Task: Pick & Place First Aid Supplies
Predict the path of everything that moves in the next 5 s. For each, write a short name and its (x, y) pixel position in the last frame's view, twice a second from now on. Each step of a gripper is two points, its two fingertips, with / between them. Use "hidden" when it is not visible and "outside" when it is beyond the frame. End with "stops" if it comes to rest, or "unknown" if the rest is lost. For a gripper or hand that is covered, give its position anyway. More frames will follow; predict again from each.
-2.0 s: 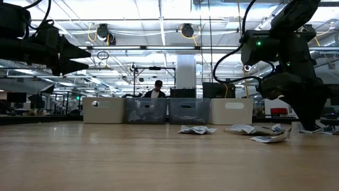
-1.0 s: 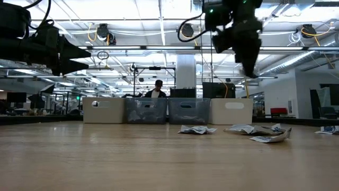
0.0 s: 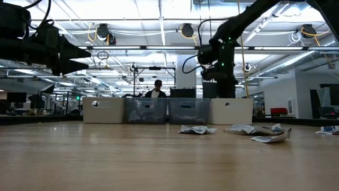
white first aid packet: (328, 130) (328, 130) (328, 130) (328, 130) (329, 130) (329, 130) (330, 130) (318, 115) (298, 89) (272, 71) (240, 88)
robot's right gripper: (223, 99)/(223, 99) (225, 108)/(227, 107) (227, 102)/(231, 100) (241, 87)/(248, 86) (275, 84)/(284, 83) (332, 105)/(338, 103) (324, 126)/(331, 125) (328, 125)/(328, 125) (305, 92)/(305, 92) (277, 66)/(277, 66) (238, 87)/(238, 87)

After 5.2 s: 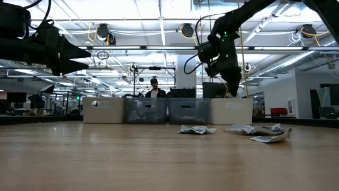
white first aid packet: (272, 137) (272, 137) (272, 137) (272, 137) (272, 137) (272, 137) (272, 137) (275, 137) (284, 137) (276, 85) (256, 70)
robot's right gripper: (233, 92)/(233, 92) (226, 109)/(226, 109) (227, 109)/(229, 108) (223, 83)/(230, 83) (221, 66)/(234, 69) (258, 37)/(278, 47) (263, 94)/(283, 97) (279, 142)/(297, 139) (294, 139)/(295, 139) (281, 74)/(281, 74) (262, 65)/(262, 65)

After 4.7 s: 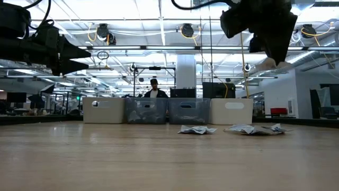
white first aid packet: (273, 65) (245, 74) (228, 89) hidden hidden hidden hidden hidden hidden hidden hidden
robot's right gripper: (274, 66)/(274, 66) (248, 73)/(248, 73) (233, 88)/(233, 88) (226, 95)/(226, 95) (226, 106)/(226, 105) (220, 104)/(225, 102) (219, 81)/(226, 81) (222, 75)/(228, 75) (247, 81)/(252, 80) (271, 97)/(277, 96) (267, 122)/(273, 120)

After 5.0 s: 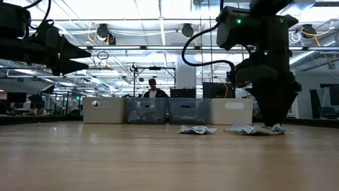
white first aid packet: (273, 128) (279, 128) (275, 114) (255, 84) (235, 78) (226, 87) hidden hidden hidden hidden hidden
robot's right gripper: (267, 122)/(273, 120) (276, 127)/(279, 126) (271, 111)/(271, 111) (247, 70)/(247, 70) (231, 69)/(231, 69) (226, 87)/(226, 87) (222, 103)/(222, 103) (222, 107)/(226, 105) (222, 92)/(230, 90) (220, 78)/(232, 77) (226, 86)/(240, 85)

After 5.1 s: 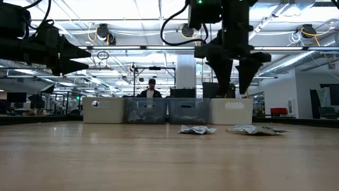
white first aid packet: (242, 128) (244, 128) (245, 127) (246, 120) (250, 94) (252, 84) (242, 85) hidden hidden hidden hidden
white first aid packet: (274, 130) (275, 129) (276, 129) (278, 129) (282, 131) stops
robot's right gripper: (226, 91)/(241, 89) (234, 116)/(253, 117) (234, 125)/(250, 126) (242, 120)/(242, 120) (242, 91)/(242, 91) (257, 81)/(257, 81) (233, 85)/(233, 85) (223, 89)/(223, 89) (222, 108)/(223, 107) (220, 99)/(226, 98) (236, 85)/(235, 86)

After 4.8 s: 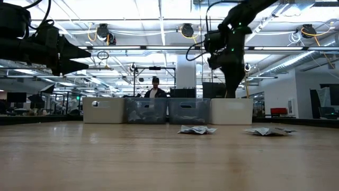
white first aid packet: (266, 132) (266, 132) (266, 132) (266, 132) (266, 132) (263, 132) (261, 132) (248, 131) (250, 131) (247, 131) (244, 132)
white first aid packet: (282, 131) (282, 131) (282, 131) (282, 131) (282, 131) (281, 130) (274, 131) (265, 129) stops
robot's right gripper: (227, 90)/(230, 91) (234, 84)/(234, 84) (241, 75)/(239, 77) (253, 85)/(240, 87) (255, 119)/(241, 117) (246, 125)/(232, 122) (242, 120)/(229, 119) (233, 128)/(225, 126) (225, 124)/(225, 124) (230, 110)/(222, 109) (231, 119)/(222, 117)

